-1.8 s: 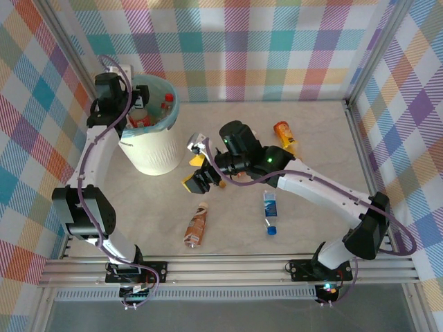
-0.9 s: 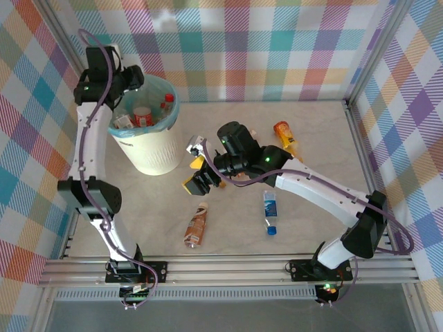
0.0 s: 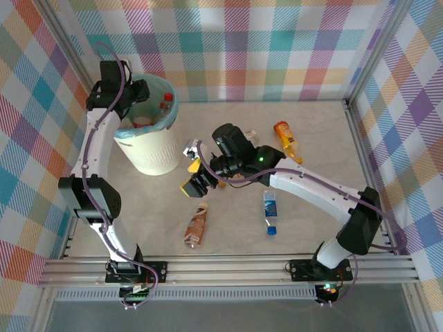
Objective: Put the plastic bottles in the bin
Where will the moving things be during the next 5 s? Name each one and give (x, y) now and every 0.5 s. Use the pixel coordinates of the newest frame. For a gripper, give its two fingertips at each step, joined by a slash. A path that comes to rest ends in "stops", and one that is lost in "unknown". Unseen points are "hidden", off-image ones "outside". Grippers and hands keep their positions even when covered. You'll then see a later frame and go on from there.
yellow bottle with orange label: (287, 140) (287, 140) (287, 140) hidden hidden (287, 140) (287, 140) (286, 141) (281, 137) (261, 134) (233, 148)
robot's left gripper: (129, 93)/(142, 90) (114, 87)/(133, 82) (96, 93)/(117, 86) (100, 114)/(116, 107) (93, 109)/(111, 100) (119, 105)/(140, 99) (187, 127)/(206, 132) (187, 127)/(207, 133) (184, 126)/(206, 130) (197, 119)/(219, 121) (214, 124)/(230, 125)
robot's right gripper: (182, 189)/(189, 172) (181, 185)/(189, 168) (192, 168)/(205, 152) (224, 148)/(241, 138) (231, 144)/(249, 137) (269, 134)/(290, 136) (280, 142)/(301, 143) (281, 151)/(297, 150) (282, 144)/(295, 145) (246, 157)/(256, 154) (232, 168)/(237, 162)

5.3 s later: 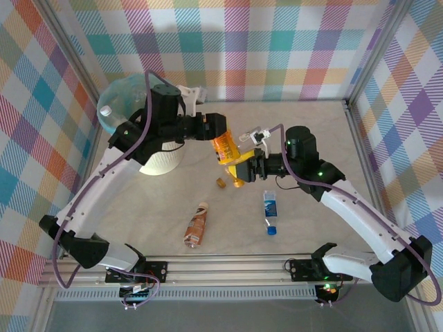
yellow bottle with orange label: (227, 151) (165, 93) (115, 79) (115, 94) (118, 105) (119, 109) stops
robot's left gripper: (214, 123)/(227, 123) (141, 74)/(160, 71) (77, 58)/(95, 51) (89, 73)/(105, 68) (86, 78)/(114, 72) (87, 71)/(101, 66) (107, 80)/(121, 76) (178, 117)/(195, 121) (174, 139)/(197, 147) (163, 139)/(188, 146) (160, 138)/(186, 145)
robot's right gripper: (229, 169)/(235, 161) (229, 159)/(239, 150) (228, 157)/(237, 148) (190, 167)/(198, 155) (170, 160)/(178, 148) (172, 162)/(181, 151) (211, 163)/(229, 155) (233, 171)/(254, 172) (228, 166)/(249, 174) (225, 169)/(245, 177) (233, 173)/(247, 178)

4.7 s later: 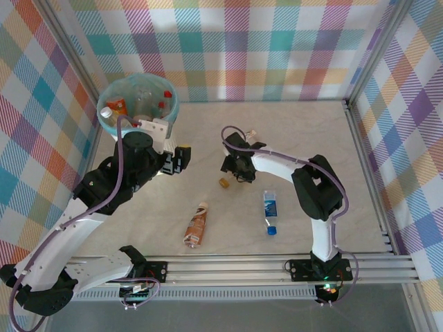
clear bottle with orange label and gold cap: (237, 170) (244, 169) (234, 160) (226, 158) (219, 153) (207, 145) (179, 127) (151, 110) hidden hidden hidden
robot's left gripper: (161, 139)/(186, 147) (161, 137)/(187, 142) (188, 132)/(214, 135) (210, 140)/(231, 141) (214, 140)/(228, 140) (178, 113)/(192, 111) (113, 73)/(131, 70) (120, 88)/(144, 87) (127, 92)/(148, 91) (158, 97)/(178, 100) (194, 125)/(213, 134)
robot's right gripper: (228, 169)/(244, 176) (235, 171)/(248, 175) (228, 168)/(240, 168) (220, 166)/(229, 161) (217, 169)/(225, 163) (213, 162)/(225, 153) (210, 161)/(222, 153) (208, 162)/(220, 155) (207, 161)/(220, 154) (222, 145)/(243, 144) (236, 146)/(257, 152)

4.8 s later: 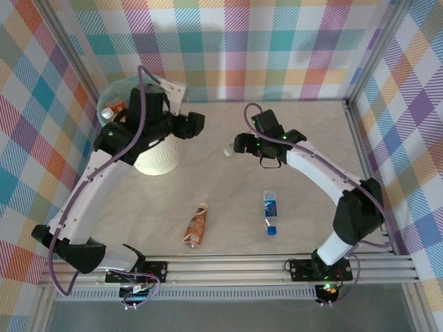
clear bottle with green band: (242, 142) (242, 142) (242, 142) (244, 147) (247, 151) (248, 155) (247, 159) (251, 156) (257, 155) (253, 157) (247, 157)
robot's left gripper: (180, 110)/(200, 117) (196, 131)/(215, 140) (193, 132)/(214, 143) (192, 132)/(214, 143) (187, 134)/(210, 142) (185, 138)/(208, 142) (188, 142)/(210, 140) (200, 137)/(221, 133) (237, 140)/(255, 137) (241, 140)/(259, 141) (240, 136)/(254, 138)
robot's right gripper: (238, 146)/(258, 149) (233, 144)/(253, 151) (233, 137)/(252, 146) (239, 142)/(251, 149) (241, 151)/(253, 156) (239, 153)/(251, 158) (238, 158)/(249, 162) (239, 158)/(248, 159) (247, 156)/(254, 152) (242, 162)/(248, 156) (237, 163)/(245, 156)

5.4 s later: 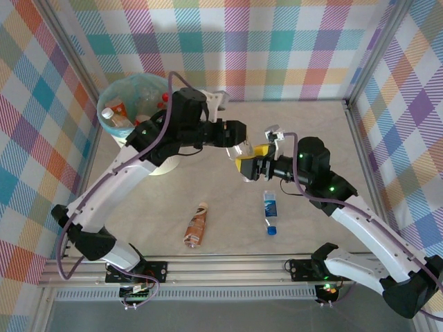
clear bottle with green band: (240, 153) (192, 125) (141, 95) (147, 104) stops
water bottle with blue cap: (270, 212) (270, 212) (270, 212) (270, 212) (270, 212) (270, 212) (270, 212) (270, 212) (271, 212) (268, 201) (261, 189)
robot's left gripper: (232, 131)/(246, 132) (155, 93)/(170, 88) (116, 76)/(134, 71) (122, 100)/(148, 97) (123, 98)/(147, 94) (166, 111)/(189, 116) (214, 156)/(233, 167) (232, 176)/(252, 186) (223, 183)/(244, 190) (216, 172)/(238, 174) (239, 166)/(257, 170)
robot's right gripper: (237, 160)/(249, 151) (230, 144)/(241, 138) (185, 143)/(195, 136) (181, 150)/(192, 141) (183, 152)/(195, 144) (227, 177)/(246, 169) (270, 212)/(291, 212) (265, 213)/(285, 215) (264, 216)/(279, 216) (259, 205)/(271, 205) (250, 187)/(260, 184)

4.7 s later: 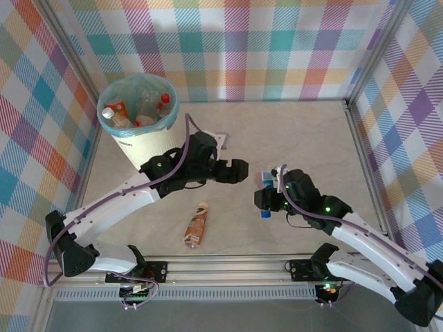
water bottle with blue cap: (265, 193) (258, 186) (256, 186) (255, 188) (241, 191) (240, 208) (251, 206) (251, 207) (252, 206) (245, 185) (240, 171)
robot's left gripper: (223, 165)/(245, 168) (242, 166)/(260, 170) (244, 170)/(259, 172) (243, 170)/(260, 170) (242, 163)/(256, 162) (191, 111)/(204, 107) (181, 128)/(196, 124) (181, 134)/(196, 131) (178, 135)/(194, 131) (183, 139)/(200, 136) (226, 155)/(239, 156)
robot's right gripper: (255, 196)/(266, 194) (248, 187)/(258, 184) (244, 190)/(253, 187) (244, 191)/(252, 188) (242, 187)/(254, 183) (223, 151)/(235, 147) (230, 175)/(250, 172) (241, 206)/(259, 191) (251, 219)/(261, 207) (244, 198)/(253, 189) (232, 181)/(239, 172)

